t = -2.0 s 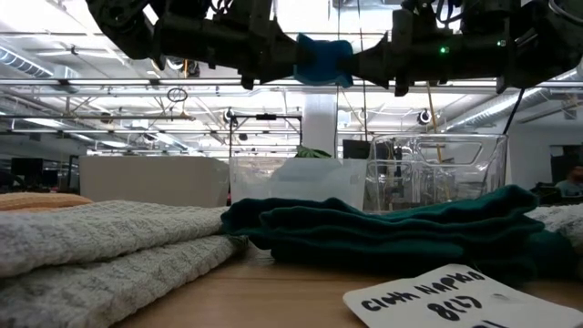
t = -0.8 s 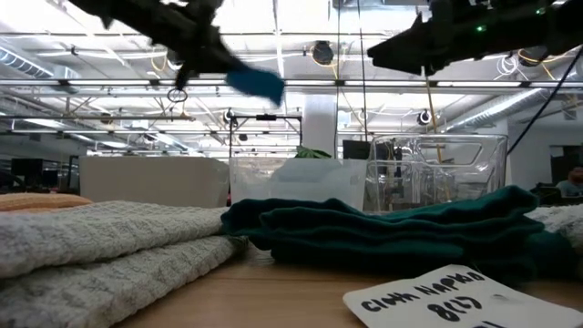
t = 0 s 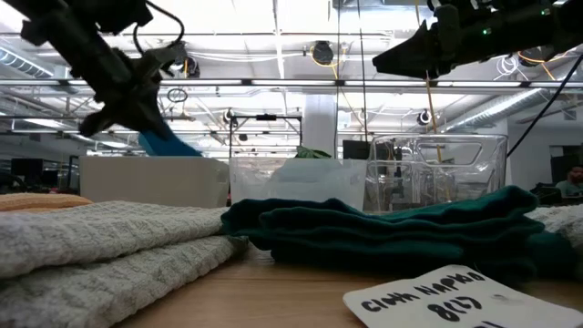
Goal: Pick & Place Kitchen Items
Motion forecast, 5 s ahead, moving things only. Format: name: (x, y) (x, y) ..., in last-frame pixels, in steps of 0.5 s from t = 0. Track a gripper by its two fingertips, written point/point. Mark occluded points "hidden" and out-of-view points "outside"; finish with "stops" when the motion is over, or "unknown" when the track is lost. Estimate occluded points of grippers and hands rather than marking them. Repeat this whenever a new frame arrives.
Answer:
wavy blue sponge: (173, 155) (164, 163) (158, 171) hidden hidden hidden hidden hidden hidden hidden hidden
robot's left gripper: (170, 141)/(171, 140) (161, 154)/(170, 148) (147, 162)/(164, 154) (148, 156)/(163, 152) (220, 85)/(228, 66) (264, 128)/(261, 104) (246, 205)/(240, 194) (187, 216)/(174, 196) (200, 161)/(187, 145) (230, 142)/(223, 132) (225, 209)/(214, 195)

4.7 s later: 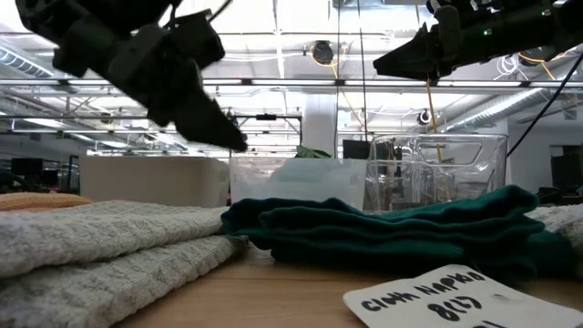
robot's left gripper: (248, 150)/(242, 138) (211, 228)/(201, 215) (212, 216)/(202, 202) (261, 171)/(264, 161) (256, 221)/(259, 217) (221, 225)/(206, 213) (224, 221)/(219, 205) (240, 213)/(243, 201) (240, 212)/(250, 198) (249, 204)/(259, 189) (250, 205)/(252, 190)
robot's right gripper: (372, 79)/(374, 84) (372, 79)/(374, 84) (374, 77)/(373, 83) (374, 77)/(373, 83) (373, 74)/(373, 81) (373, 74)/(372, 80) (371, 53)/(370, 61) (377, 45)/(371, 58) (379, 61)/(373, 72) (379, 61)/(373, 72) (378, 49)/(372, 61)

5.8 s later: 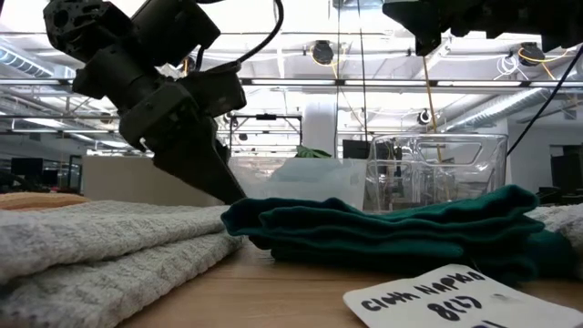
rectangular blue sponge: hidden hidden (223, 227) (223, 227) (223, 227) (223, 225) (219, 148) (183, 110) (157, 150) stops
robot's left gripper: (250, 207)/(245, 204) (219, 228)/(204, 219) (226, 173)/(216, 168) (220, 235)/(216, 232) (216, 240)/(213, 240) (221, 227)/(220, 227) (222, 136)/(222, 136) (186, 103)/(186, 103) (162, 144)/(162, 144) (161, 146)/(161, 147) (161, 149)/(160, 150)

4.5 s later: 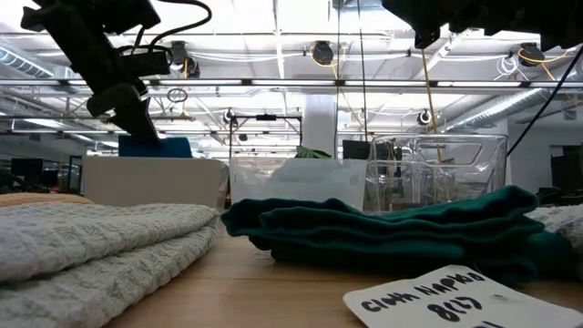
robot's left gripper: (161, 146)/(161, 147) (161, 149)/(160, 150) (160, 168)/(160, 171) (173, 139)/(176, 145) (117, 101)/(110, 77) outside outside outside outside outside (46, 83)/(50, 79)

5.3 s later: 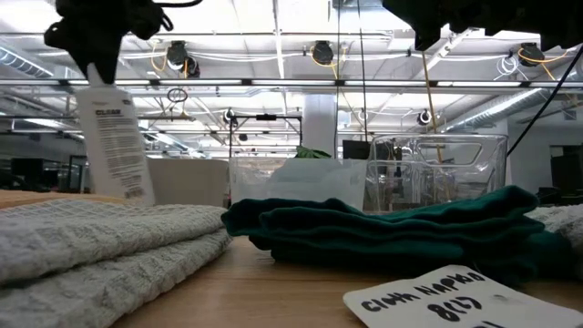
white plastic bottle: (116, 145) (121, 145) (127, 146) (127, 146) (133, 143) (169, 165) (211, 204) (219, 198) (228, 192) (229, 199) (227, 137)
handwritten paper label: (457, 306) (457, 306) (457, 306) (457, 306) (457, 306) (457, 306) (453, 305) (443, 302) (433, 299) stops
robot's left gripper: (96, 91)/(104, 86) (91, 98)/(95, 92) (133, 96)/(137, 86) (159, 54)/(169, 37) (107, 102)/(117, 94) (94, 148)/(93, 140) (157, 114)/(155, 90) (203, 175)/(172, 182) (203, 208)/(166, 231) (207, 219)/(181, 237) (201, 148)/(196, 149)
robot's right gripper: (392, 2)/(380, 18) (392, 2)/(380, 18) (392, 3)/(380, 18) (392, 6)/(380, 21) (392, 4)/(380, 20) outside/(381, 10) outside/(381, 6) (392, 1)/(381, 16) stops

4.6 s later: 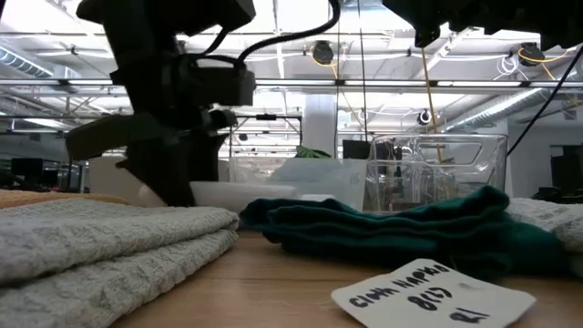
white plastic bottle: (230, 198) (226, 122) (247, 104) (268, 86) (290, 68) (285, 68) (285, 67) (292, 87) (276, 124) (260, 153) (249, 164)
robot's left gripper: (204, 219)/(184, 232) (205, 124)/(200, 123) (221, 23)/(219, 17) (259, 61)/(260, 58) (272, 69)/(276, 69) (267, 69)/(270, 69) (267, 68)/(271, 69) (269, 81)/(287, 79) (255, 21)/(272, 7) (243, 29)/(259, 13) (243, 31)/(258, 17)
robot's right gripper: (392, 2)/(380, 17) (392, 3)/(380, 17) (388, 6)/(378, 20) (350, 39)/(349, 52) (305, 29)/(314, 50) (308, 28)/(314, 41) (309, 36)/(312, 42) (309, 50)/(312, 55) (288, 72)/(291, 76) (254, 117)/(258, 119) (250, 119)/(259, 122)

